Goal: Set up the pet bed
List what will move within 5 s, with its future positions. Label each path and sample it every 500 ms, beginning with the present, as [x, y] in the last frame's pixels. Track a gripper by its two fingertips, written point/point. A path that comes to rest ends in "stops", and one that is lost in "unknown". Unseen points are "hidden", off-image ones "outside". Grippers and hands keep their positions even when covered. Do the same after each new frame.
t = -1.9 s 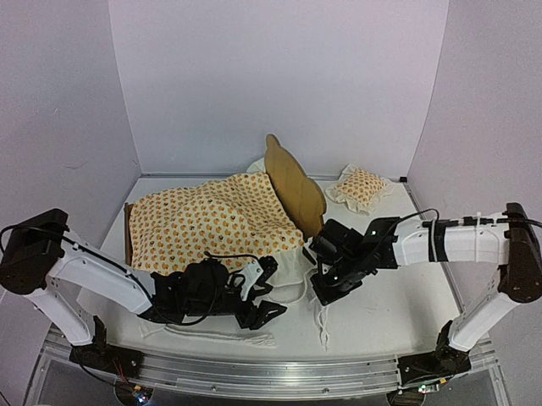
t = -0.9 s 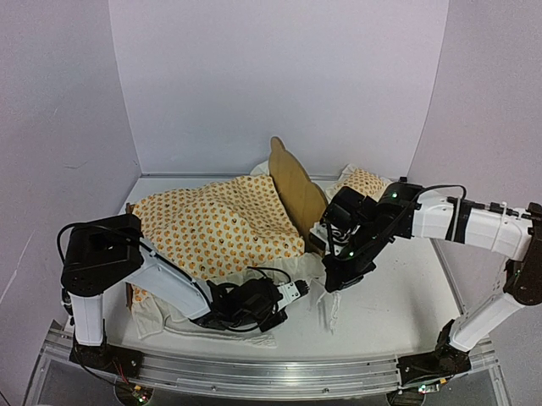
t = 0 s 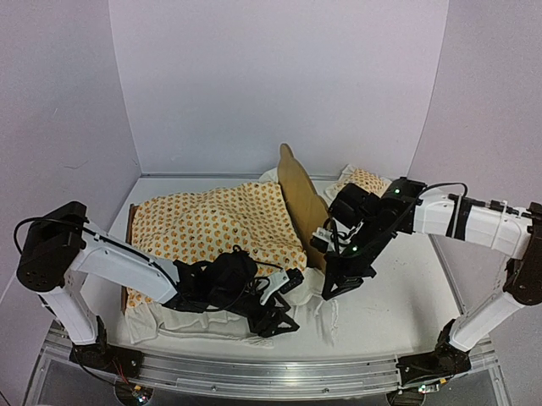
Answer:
wooden pet bed frame: [238, 242] [239, 242] [241, 242] [240, 237] [238, 230] stops
robot's left gripper: [290, 310]/[298, 327] [290, 289]/[306, 314] [290, 295]/[290, 295] [277, 308]/[277, 309] [266, 297]/[266, 297] [260, 296]/[260, 296] [257, 297]/[257, 297] [262, 301]/[262, 301] [288, 317]/[289, 318] [294, 307]/[302, 316] [288, 284]/[301, 295]
robot's right gripper: [325, 297]/[325, 297] [294, 282]/[295, 282] [292, 287]/[303, 290] [305, 278]/[324, 275] [308, 294]/[327, 283] [291, 326]/[292, 311] [278, 327]/[278, 313] [300, 326]/[300, 325] [327, 317]/[327, 317] [322, 307]/[323, 306] [322, 302]/[323, 302]

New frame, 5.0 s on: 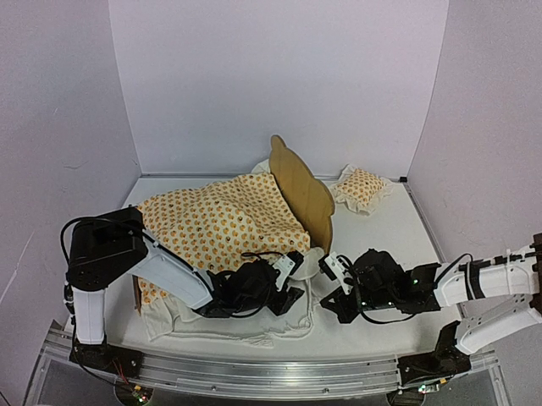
robot's left gripper: [288, 280]/[301, 292] [292, 264]/[306, 273] [290, 232]/[303, 236] [278, 242]/[291, 246] [269, 236]/[290, 245] [290, 274]/[300, 279] [299, 279]/[311, 282] [298, 274]/[307, 275] [299, 265]/[303, 265] [296, 263]/[297, 263] [296, 267]/[296, 267]
robot's right gripper: [322, 303]/[323, 302] [322, 303]/[322, 303] [321, 302]/[321, 302] [320, 302]/[320, 302] [319, 300]/[319, 300] [319, 299]/[320, 298] [321, 297]/[321, 296] [321, 298]/[321, 298] [320, 299]/[321, 299] [321, 279]/[321, 279] [305, 263]/[305, 262]

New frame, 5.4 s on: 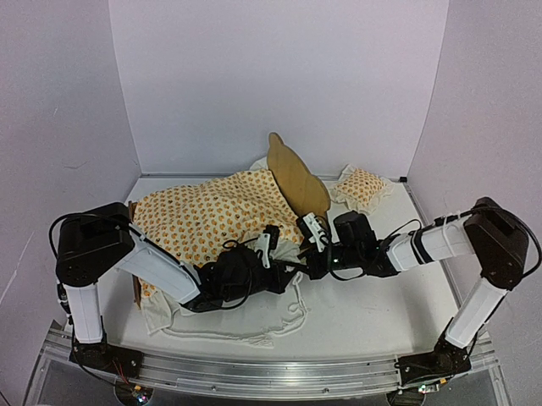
robot's left gripper: [297, 266]/[297, 266] [273, 271]/[286, 280] [262, 271]/[265, 275] [266, 260]/[269, 264] [268, 257]/[272, 262] [273, 264]/[273, 264] [287, 284]/[287, 284] [285, 277]/[285, 277] [298, 220]/[299, 220] [279, 193]/[279, 193] [236, 192]/[237, 192]
robot's right gripper: [290, 264]/[290, 264] [281, 261]/[281, 260] [279, 260]/[279, 260] [277, 260]/[277, 260] [277, 261]/[277, 261] [283, 262]/[285, 262] [306, 295]/[320, 292] [284, 296]/[298, 290] [295, 291]/[298, 290] [309, 283]/[309, 282] [328, 279]/[328, 278]

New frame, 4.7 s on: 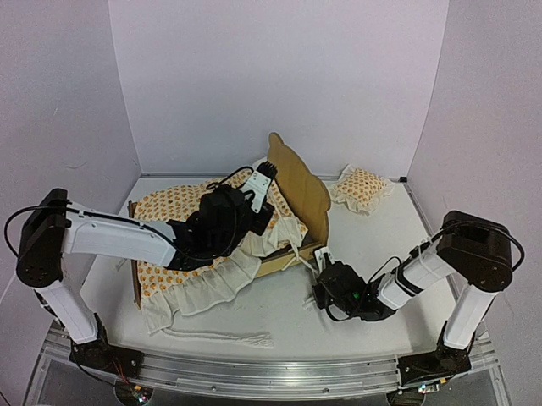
robot's left gripper: [264, 191]/[264, 191] [218, 201]/[219, 201] [241, 239]/[241, 239] [294, 305]/[297, 332] [241, 222]/[258, 237] [217, 217]/[235, 226] [212, 221]/[230, 229] [208, 218]/[226, 225] [204, 220]/[223, 228] [199, 229]/[219, 237] [218, 256]/[241, 267]
robot's right gripper: [320, 279]/[321, 279] [332, 280]/[333, 279] [331, 278]/[331, 277] [331, 288]/[350, 277] [296, 267]/[305, 240] [290, 271]/[289, 256] [295, 262]/[296, 249] [285, 274]/[283, 244] [297, 262]/[297, 261] [324, 271]/[325, 265] [301, 283]/[309, 254]

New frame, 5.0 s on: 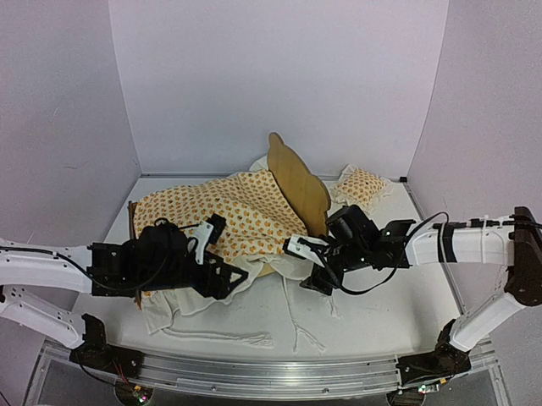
orange-patterned mattress with white ruffle and ties: [218, 235] [218, 234] [216, 230] [217, 230] [217, 235] [217, 237] [218, 237] [220, 238] [223, 240] [226, 241] [228, 241]
robot's left gripper: [222, 260]/[246, 273] [217, 272]/[242, 303] [205, 270]/[217, 280] [200, 277]/[201, 277] [209, 306]/[209, 306] [210, 295]/[210, 295] [210, 295]/[211, 295] [209, 298]/[210, 298] [211, 300]/[212, 300] [218, 305]/[219, 305] [218, 297]/[218, 297]
robot's right gripper: [302, 285]/[310, 256] [304, 294]/[308, 257] [292, 277]/[292, 251] [309, 262]/[309, 261] [337, 272]/[337, 272] [308, 285]/[328, 271] [304, 270]/[312, 266] [333, 261]/[333, 260] [330, 282]/[346, 266] [303, 301]/[305, 270] [276, 280]/[275, 256]

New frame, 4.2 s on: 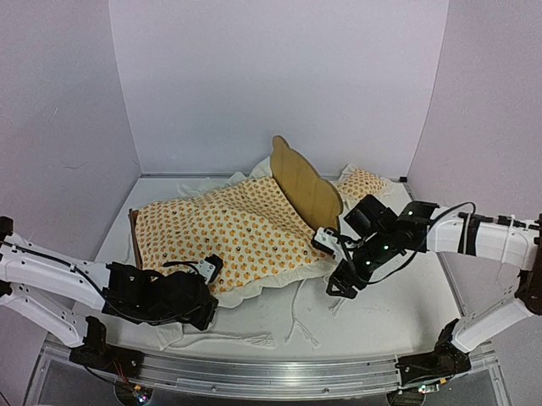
wooden pet bed frame: [242, 233] [242, 232] [241, 231] [241, 231] [240, 231] [240, 231] [240, 231] [239, 230] [239, 225] [245, 217] [254, 212]
orange-patterned mattress with white ruffle and ties: [224, 240] [226, 241] [228, 241] [230, 242] [232, 244] [232, 244] [233, 244] [229, 243] [229, 239] [236, 230] [246, 223]
robot's left gripper: [214, 302]/[215, 302] [219, 303]/[219, 303] [217, 296]/[218, 296] [219, 293]/[220, 294] [215, 278]/[235, 297] [159, 192]/[181, 186] [144, 219]/[163, 216] [145, 212]/[148, 212] [134, 208]/[144, 207] [140, 169]/[162, 161] [172, 227]/[191, 227]
robot's right gripper: [329, 292]/[343, 269] [292, 308]/[288, 276] [277, 265]/[277, 256] [308, 271]/[307, 264] [323, 293]/[335, 262] [304, 269]/[328, 248] [324, 253]/[352, 235] [327, 196]/[356, 183] [305, 191]/[321, 184] [315, 178]/[331, 172] [344, 169]/[371, 155]

